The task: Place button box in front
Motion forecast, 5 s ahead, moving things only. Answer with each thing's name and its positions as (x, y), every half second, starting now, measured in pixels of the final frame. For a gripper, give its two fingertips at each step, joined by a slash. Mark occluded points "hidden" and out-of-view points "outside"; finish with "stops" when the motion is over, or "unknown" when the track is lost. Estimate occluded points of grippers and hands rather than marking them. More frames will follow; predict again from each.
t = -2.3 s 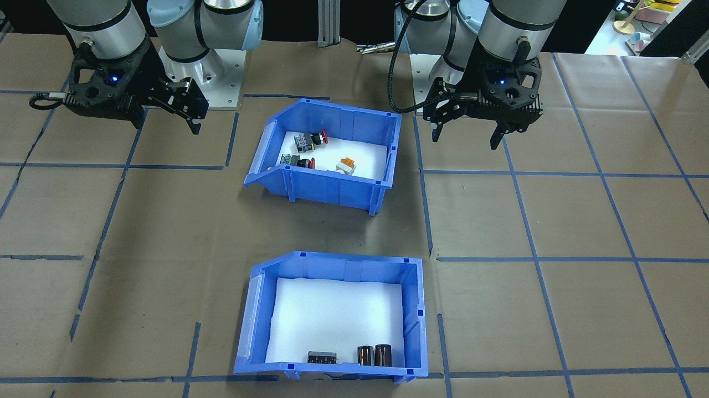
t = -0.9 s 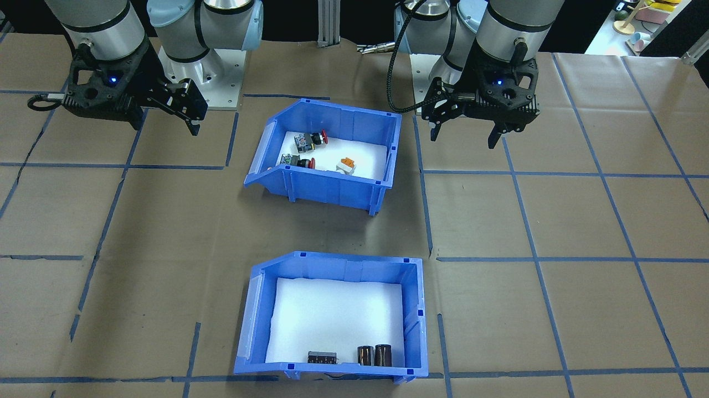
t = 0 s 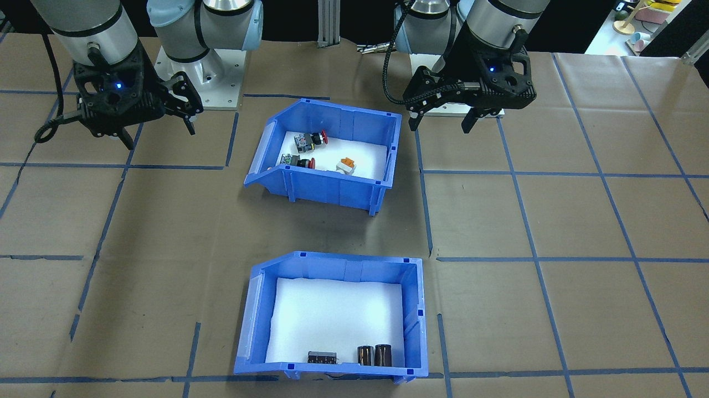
blue bin with push buttons: (327, 155) (327, 155) (327, 155) (327, 155) (327, 155) (327, 155) (327, 155) (327, 155) (327, 155) (333, 166) (339, 178)
blue bin with black capacitors: (332, 315) (332, 315) (332, 315) (332, 315) (332, 315) (332, 315) (331, 317) (327, 322) (322, 327) (218, 327) (114, 326)
left gripper: (131, 149)/(193, 134) (158, 219)/(201, 195) (197, 273)/(223, 242) (264, 288)/(284, 253) (332, 303)/(344, 264) (368, 310)/(376, 269) (362, 306)/(369, 270) (353, 300)/(358, 274) (343, 294)/(347, 279) (219, 291)/(224, 276) (94, 289)/(102, 274)
right gripper: (413, 129)/(466, 133) (405, 123)/(452, 113) (396, 118)/(435, 99) (385, 117)/(412, 97) (374, 116)/(390, 94) (364, 114)/(374, 93) (358, 113)/(366, 96) (356, 117)/(362, 104) (353, 121)/(357, 112) (359, 132)/(362, 123) (366, 144)/(368, 135)

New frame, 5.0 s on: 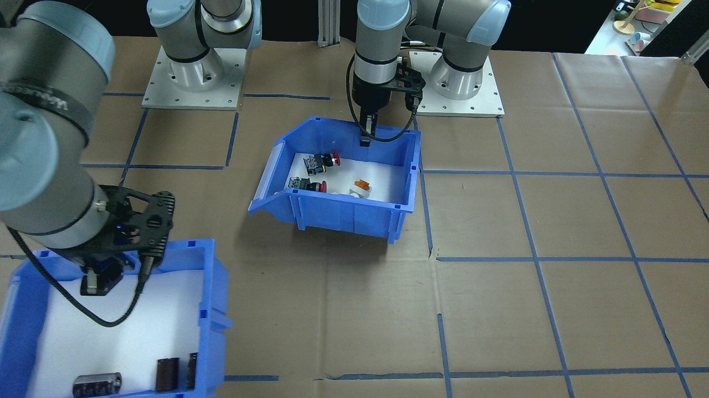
blue bin with push buttons: (339, 178) (330, 233) (321, 287) (318, 307) (319, 313) stops
blue bin with black capacitors: (114, 326) (97, 284) (80, 242) (83, 227) (94, 223) (105, 216) (115, 208) (126, 200) (165, 187) (204, 182) (240, 180)
left gripper: (94, 289)/(102, 274) (68, 244)/(76, 232) (43, 199)/(50, 189) (50, 185)/(56, 176) (71, 183)/(75, 174) (86, 177)/(90, 168) (100, 168)/(103, 160) (113, 160)/(117, 152) (162, 147)/(164, 139) (206, 143)/(208, 135) (246, 143)/(248, 136)
right gripper: (366, 144)/(368, 135) (360, 196)/(362, 187) (355, 248)/(357, 238) (351, 267)/(353, 257) (347, 274)/(349, 263) (353, 261)/(360, 245) (363, 241)/(377, 218) (373, 221)/(394, 192) (418, 170)/(463, 155) (440, 140)/(495, 135) (450, 120)/(508, 122)

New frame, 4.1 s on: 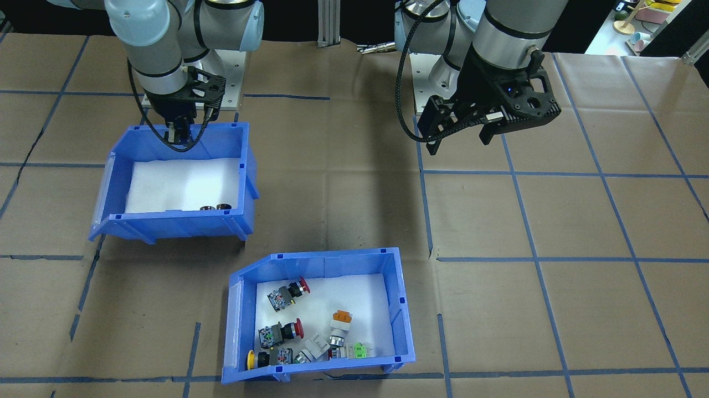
blue bin with black capacitors: (177, 182) (214, 181) (251, 180) (283, 179) (290, 176) stops
left gripper: (177, 143)/(179, 135) (218, 143)/(219, 135) (258, 143)/(259, 136) (294, 144)/(295, 136) (301, 143)/(302, 135) (300, 147)/(302, 131) (254, 146)/(271, 128) (199, 145)/(234, 125) (145, 143)/(197, 122) (127, 141)/(190, 134) (122, 141)/(186, 141)
right gripper: (432, 154)/(485, 144) (443, 134)/(498, 131) (453, 114)/(512, 119) (463, 98)/(524, 109) (471, 106)/(532, 114) (467, 109)/(526, 116) (465, 111)/(524, 117) (464, 112)/(522, 118) stops

